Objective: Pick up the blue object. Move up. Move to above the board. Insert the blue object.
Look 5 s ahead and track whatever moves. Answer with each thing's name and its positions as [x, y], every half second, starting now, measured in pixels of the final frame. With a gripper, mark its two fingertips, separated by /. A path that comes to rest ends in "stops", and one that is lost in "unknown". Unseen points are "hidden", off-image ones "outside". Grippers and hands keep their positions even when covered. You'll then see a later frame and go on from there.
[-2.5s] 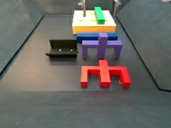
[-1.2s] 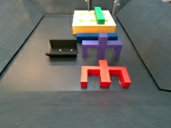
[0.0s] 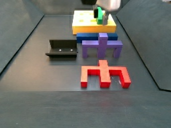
blue rectangular bar: [97, 38] [97, 38] [97, 38] [97, 38] [97, 38] [97, 37] [97, 35] [96, 33] [98, 12] hidden hidden
gripper: [96, 17]/[104, 24] [96, 25]/[98, 33] [96, 30]/[96, 38] [97, 33]/[97, 42] [97, 35]/[97, 39] [96, 35]/[96, 39] [97, 33]/[97, 37] [96, 31]/[95, 35] [98, 14]/[97, 17] outside outside

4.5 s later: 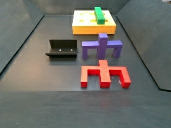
blue rectangular bar: hidden hidden hidden hidden hidden hidden hidden [85, 1] [86, 7] [87, 11] [87, 13]
gripper: outside outside outside outside outside outside outside outside [80, 5]/[87, 6] [84, 12]/[90, 12] [83, 13]/[90, 14]

